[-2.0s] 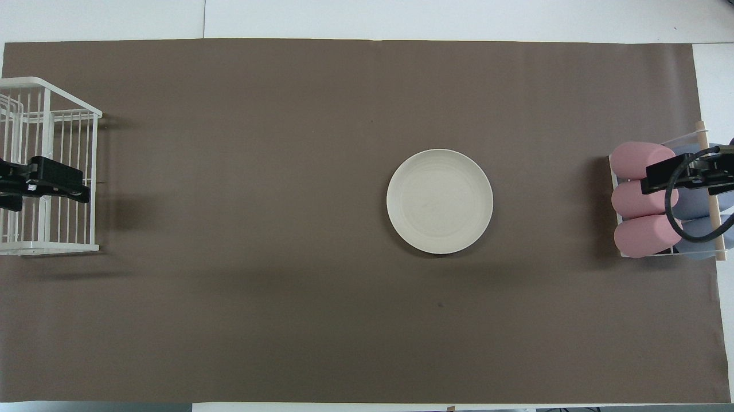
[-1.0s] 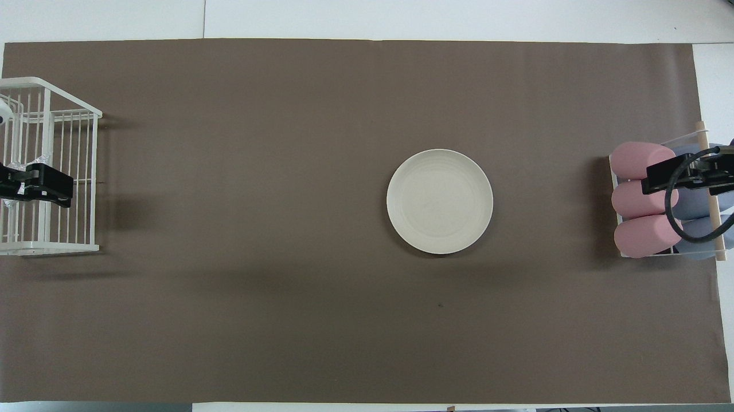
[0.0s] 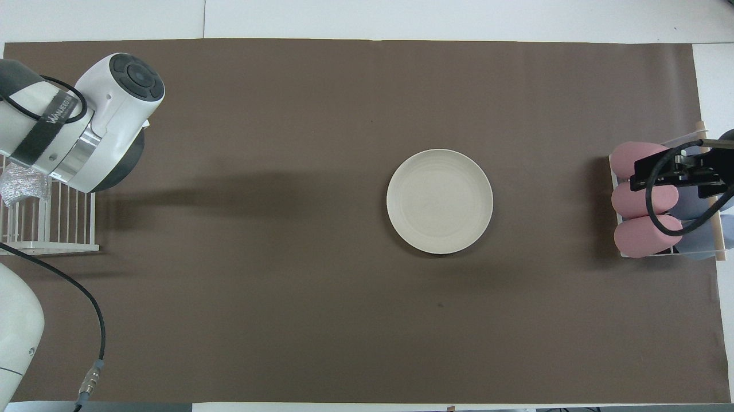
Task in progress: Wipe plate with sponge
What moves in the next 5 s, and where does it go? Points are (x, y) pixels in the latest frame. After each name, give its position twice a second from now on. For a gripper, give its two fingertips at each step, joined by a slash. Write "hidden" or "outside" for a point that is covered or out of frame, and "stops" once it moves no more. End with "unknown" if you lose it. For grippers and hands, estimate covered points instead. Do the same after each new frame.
silver mesh sponge: (23, 183) (23, 183) (23, 182) (47, 192) (92, 201) (154, 199) (224, 216) (288, 261) (335, 291) (349, 302) (349, 308)
robot's left gripper: (71, 169)/(12, 149) (63, 165)/(13, 148) (32, 167)/(28, 166) (42, 168)/(38, 168) (93, 178)/(89, 179) (131, 180)/(129, 182) (201, 199)/(201, 201) (283, 254)/(283, 254) (326, 274)/(326, 274) (341, 283)/(340, 283) (343, 287)/(343, 287)
robot's right gripper: (699, 189)/(634, 182) (682, 200)/(621, 173) (642, 218)/(592, 173) (591, 237)/(555, 180) (564, 250)/(529, 191) (557, 254)/(527, 193) (534, 251)/(515, 186) (492, 270)/(477, 203) (421, 316)/(402, 249) (384, 357)/(364, 292) (381, 354)/(365, 289)

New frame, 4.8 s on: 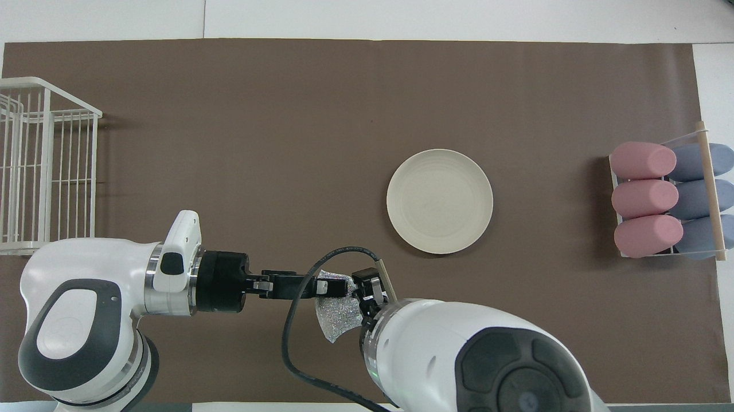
silver mesh sponge: (347, 306) (350, 310) (346, 311) (342, 312) (335, 314) (335, 316) (355, 277) (387, 229) (418, 230) (423, 226) (456, 209)
robot's left gripper: (344, 287)/(343, 286) (342, 293)/(342, 293) (339, 294)/(338, 294) (337, 294)/(336, 294) (336, 296)/(336, 296) (336, 297)/(336, 297) (327, 298)/(325, 296) (323, 308)/(313, 303) (270, 309)/(251, 303) (202, 294)/(172, 287) (162, 290)/(121, 283)
robot's right gripper: (379, 360)/(361, 296) (383, 326)/(370, 261) (375, 320)/(363, 257) (366, 329)/(353, 268) (359, 313)/(353, 286) (356, 304)/(355, 295) (376, 271)/(374, 264) (399, 217)/(397, 213) (426, 221)/(424, 217) (429, 215)/(427, 211) (462, 197)/(460, 193)

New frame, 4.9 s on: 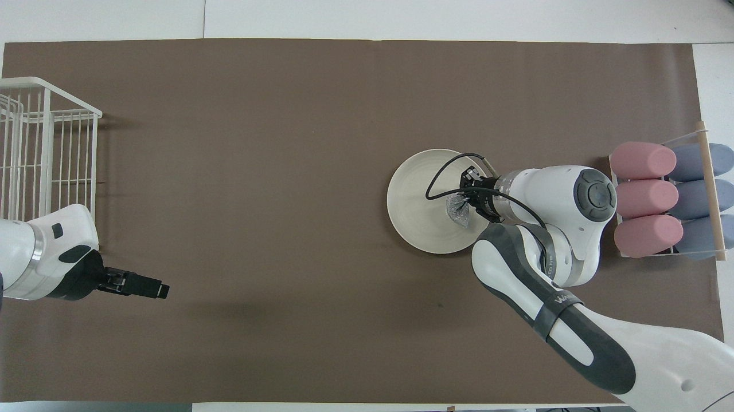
silver mesh sponge: (460, 207) (431, 218) (421, 224) (446, 213) (429, 217) (405, 229) (418, 251) (427, 273) (412, 289) (405, 276) (405, 275)
robot's left gripper: (163, 291)/(122, 284) (160, 288)/(118, 282) (159, 284)/(117, 279) (159, 283)/(117, 277) (160, 280)/(118, 276) (160, 279)/(117, 276) (190, 257)/(155, 269) (250, 226)/(233, 246) (311, 226)/(295, 249) (391, 251)/(361, 275) (382, 240)/(349, 250)
robot's right gripper: (462, 197)/(460, 193) (442, 204)/(440, 201) (420, 215)/(418, 212) (459, 196)/(456, 193) (433, 205)/(431, 202) (410, 219)/(408, 215) (425, 230)/(422, 226) (451, 261)/(449, 255) (433, 278)/(431, 271) (425, 263)/(423, 257) (425, 263)/(423, 256)

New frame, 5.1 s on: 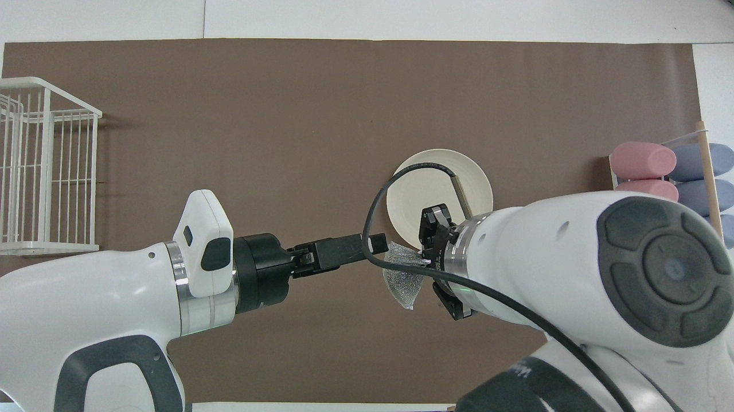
silver mesh sponge: (405, 275) (408, 276) (409, 277) (407, 274) (392, 262) (344, 265) (284, 288) (220, 301) hidden (55, 238) (32, 201)
robot's left gripper: (383, 241)/(350, 250) (405, 259)/(372, 263) (408, 272)/(405, 273) (408, 272)/(405, 273) (384, 264)/(382, 265) (331, 266)/(328, 267) (277, 289)/(275, 289) (216, 296)/(213, 297) (149, 284)/(145, 284) (80, 241)/(76, 241) (29, 189)/(25, 189)
robot's right gripper: (425, 263)/(423, 256) (425, 263)/(423, 256) (427, 262)/(425, 255) (430, 271)/(423, 246) (499, 266)/(456, 217) (588, 219)/(531, 199) (645, 197)/(586, 197) (672, 176)/(614, 183) (671, 184)/(612, 188) (679, 190)/(618, 192) (703, 200)/(641, 199)

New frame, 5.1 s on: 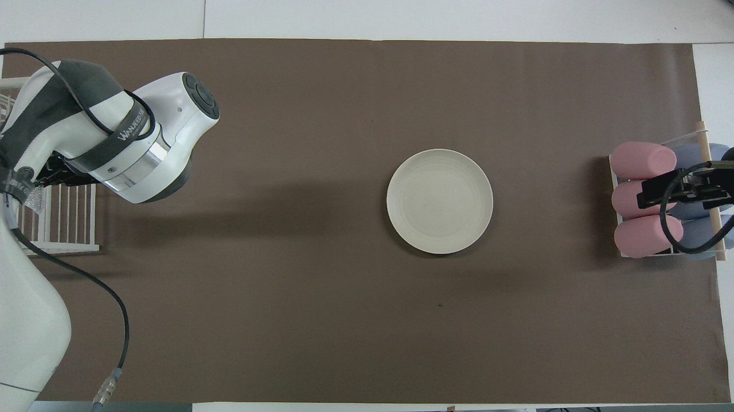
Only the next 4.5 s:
robot's left gripper: (28, 185)/(24, 184) (40, 176)/(37, 176) (38, 176)/(35, 176) (40, 176)/(22, 176) (62, 172)/(4, 172) (85, 165)/(26, 172) (92, 161)/(28, 180) (87, 196)/(21, 214) (78, 200)/(13, 220) (81, 200)/(16, 217)

